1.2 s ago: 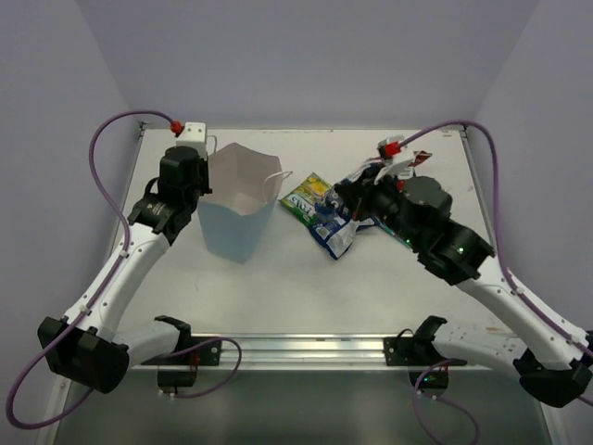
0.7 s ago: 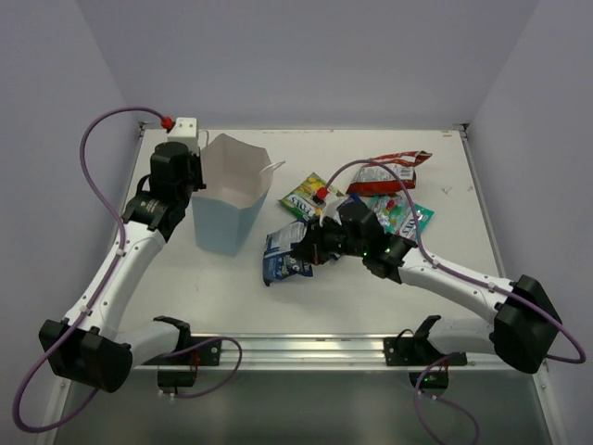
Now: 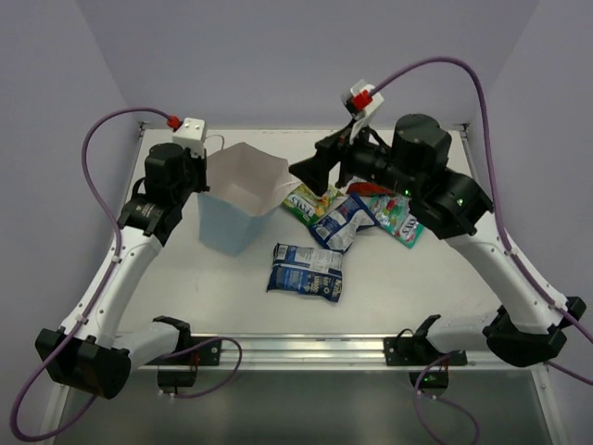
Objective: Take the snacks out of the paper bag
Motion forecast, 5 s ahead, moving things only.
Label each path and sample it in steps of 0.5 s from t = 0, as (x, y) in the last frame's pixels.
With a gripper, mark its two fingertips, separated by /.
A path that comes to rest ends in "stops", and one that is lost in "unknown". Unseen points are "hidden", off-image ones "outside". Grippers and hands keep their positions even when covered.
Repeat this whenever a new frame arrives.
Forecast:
light blue paper bag: (243, 197) (238, 201) (237, 203) (238, 205) (238, 204) (238, 203) (239, 203) (237, 203) (232, 204) (227, 197) (224, 191)
purple candy bag: hidden hidden (225, 216) (226, 217) (226, 216) (227, 213) (230, 208) (238, 187) (266, 131) (343, 210) (369, 249)
robot's left gripper: (203, 166)/(203, 166) (210, 166)/(210, 166) (210, 167)/(210, 167) (211, 169)/(211, 169) (216, 170)/(216, 170) (223, 171)/(223, 171) (224, 173)/(224, 173) (217, 174)/(217, 174) (212, 177)/(212, 177) (204, 174)/(204, 174) (195, 165)/(195, 165)
robot's right gripper: (289, 168)/(313, 146) (236, 228)/(252, 208) (228, 233)/(245, 213) (229, 188)/(250, 167) (231, 224)/(253, 206) (229, 238)/(246, 225) (236, 232)/(237, 231) (242, 210)/(243, 210) (275, 144)/(276, 143) (378, 207)/(379, 207) (366, 253)/(366, 253)

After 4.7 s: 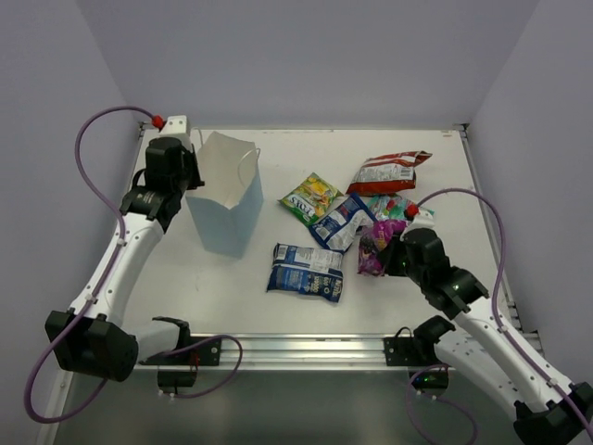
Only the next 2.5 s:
purple candy bag: (379, 247) (367, 251) (372, 256) stops
robot's left gripper: (195, 169)/(195, 169) (193, 165)/(196, 164) (158, 144)/(193, 140) (93, 151)/(142, 143) (71, 172)/(123, 164) (85, 174)/(135, 167)
robot's right gripper: (378, 254)/(379, 254) (368, 264)/(372, 265) (399, 230)/(431, 245) (495, 221)/(533, 232) (525, 237)/(571, 244) (513, 236)/(559, 240)

